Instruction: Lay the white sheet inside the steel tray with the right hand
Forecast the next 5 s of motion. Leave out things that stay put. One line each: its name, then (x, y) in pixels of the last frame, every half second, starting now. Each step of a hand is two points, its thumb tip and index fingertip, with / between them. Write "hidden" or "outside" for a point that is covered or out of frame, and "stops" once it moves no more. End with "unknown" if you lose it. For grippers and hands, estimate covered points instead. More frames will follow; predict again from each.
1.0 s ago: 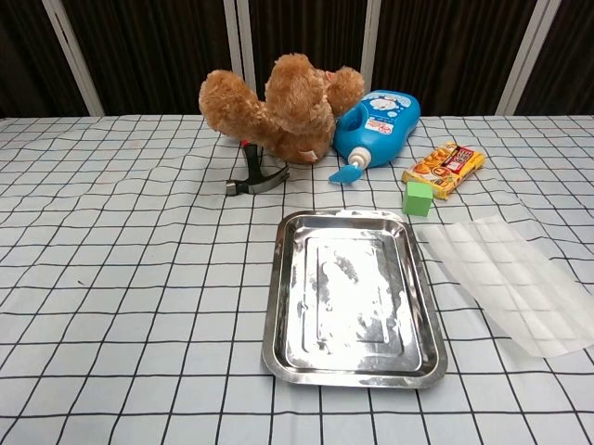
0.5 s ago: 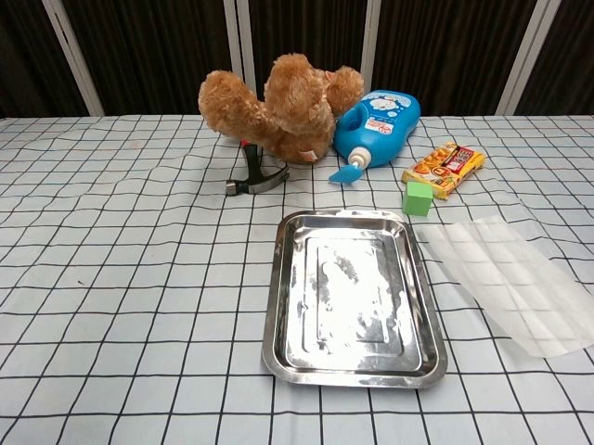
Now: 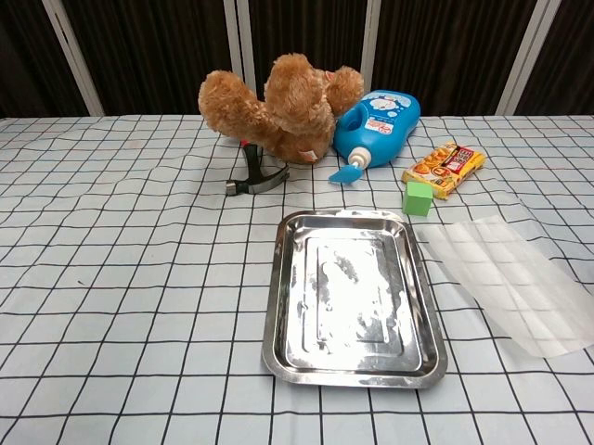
white paper sheet: (516, 284) (516, 284) (516, 284) (509, 279) (497, 267) (483, 251) (451, 253) (393, 291) (361, 311) (357, 301) (352, 297)
five-fingered robot hand: outside outside (592, 343)/(592, 311) (589, 334)/(583, 309) (577, 310)/(583, 302) (565, 280)/(577, 273) (534, 261)/(550, 254) (478, 308)/(490, 301) (439, 349)/(449, 341) (424, 345)/(433, 337) (410, 349)/(419, 343)

